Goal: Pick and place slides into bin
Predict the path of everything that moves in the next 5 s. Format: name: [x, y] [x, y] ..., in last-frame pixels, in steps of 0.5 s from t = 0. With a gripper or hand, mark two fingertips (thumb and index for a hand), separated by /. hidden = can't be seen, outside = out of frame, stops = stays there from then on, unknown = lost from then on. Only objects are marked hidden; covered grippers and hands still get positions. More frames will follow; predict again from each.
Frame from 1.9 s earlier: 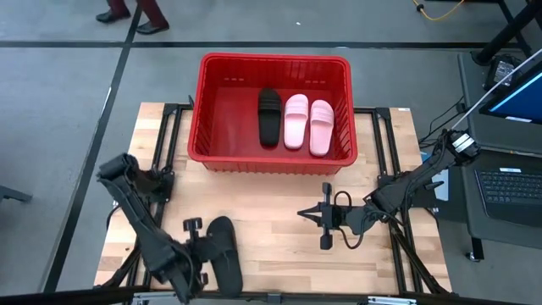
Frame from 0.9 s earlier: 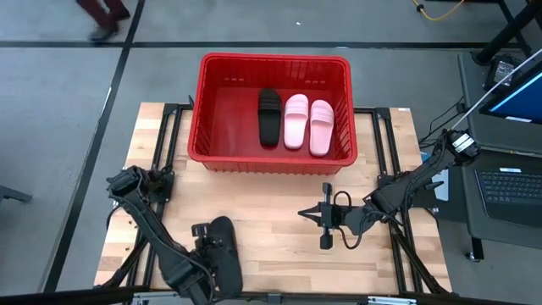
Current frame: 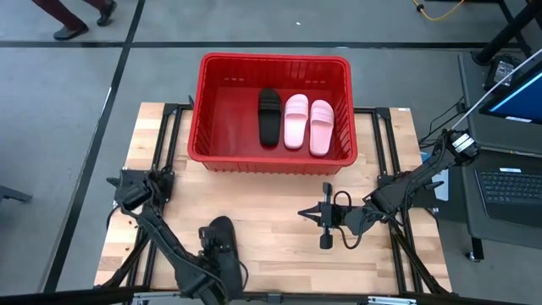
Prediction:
black slide sandal: [224, 257] [223, 253] [222, 255] [226, 259] [234, 246] [245, 205] [237, 158] [231, 114] [237, 109] stops
robot's left gripper: [220, 240]/[221, 251] [219, 236]/[220, 244] [219, 234]/[219, 235] [225, 243]/[225, 243] [231, 232]/[231, 232] [241, 185]/[241, 186] [233, 136]/[233, 136] [224, 97]/[224, 97] [241, 89]/[242, 89] [232, 91]/[232, 92] [233, 95]/[233, 95]
robot's right gripper: [298, 214]/[298, 213] [298, 214]/[298, 213] [298, 214]/[298, 213] [299, 214]/[299, 213] [299, 214]/[299, 213] [298, 213]/[298, 213] [295, 208]/[295, 208] [295, 159]/[295, 159] [317, 159]/[317, 159] [324, 161]/[324, 161] [326, 162]/[326, 161]

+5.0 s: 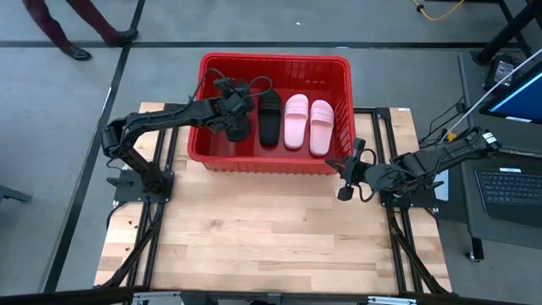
human hand: outside outside [187, 299]/[185, 293] [185, 295]/[183, 290] [189, 292]/[181, 289] [193, 291]/[183, 289] [195, 290]/[194, 285] [195, 290]/[197, 283] [193, 294]/[192, 288] outside outside
robot's left gripper: [233, 95]/[233, 95] [234, 95]/[235, 95] [235, 92]/[235, 92] [230, 92]/[230, 92] [234, 98]/[234, 99] [235, 99]/[236, 99] [238, 101]/[238, 101] [239, 101]/[240, 103] [238, 101]/[241, 107] [239, 91]/[242, 97] [219, 103]/[221, 106]
robot's right gripper: [326, 162]/[326, 161] [326, 162]/[326, 162] [326, 162]/[326, 162] [325, 160]/[325, 159] [325, 154]/[326, 154] [325, 154]/[325, 154] [325, 154]/[325, 154] [325, 154]/[325, 154] [323, 156]/[324, 156] [323, 156]/[323, 155] [313, 163]/[314, 163]

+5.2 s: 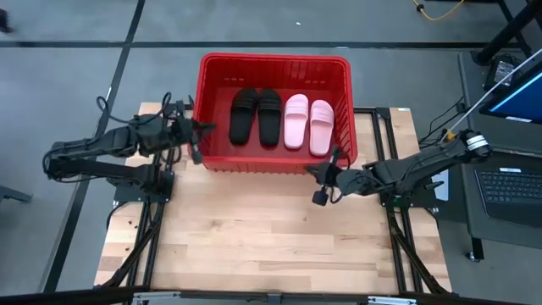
robot's left gripper: [217, 123]/[217, 123] [213, 141]/[213, 141] [204, 146]/[204, 146] [210, 156]/[210, 156] [211, 162]/[211, 162] [208, 154]/[208, 154] stops
robot's right gripper: [305, 167]/[305, 167] [298, 178]/[299, 177] [299, 181]/[299, 180] [297, 183]/[297, 183] [297, 183]/[297, 183] [297, 183]/[297, 183] [301, 180]/[301, 180] [329, 179]/[329, 178] [342, 182]/[342, 182] [339, 191]/[339, 190] [337, 181]/[337, 180]

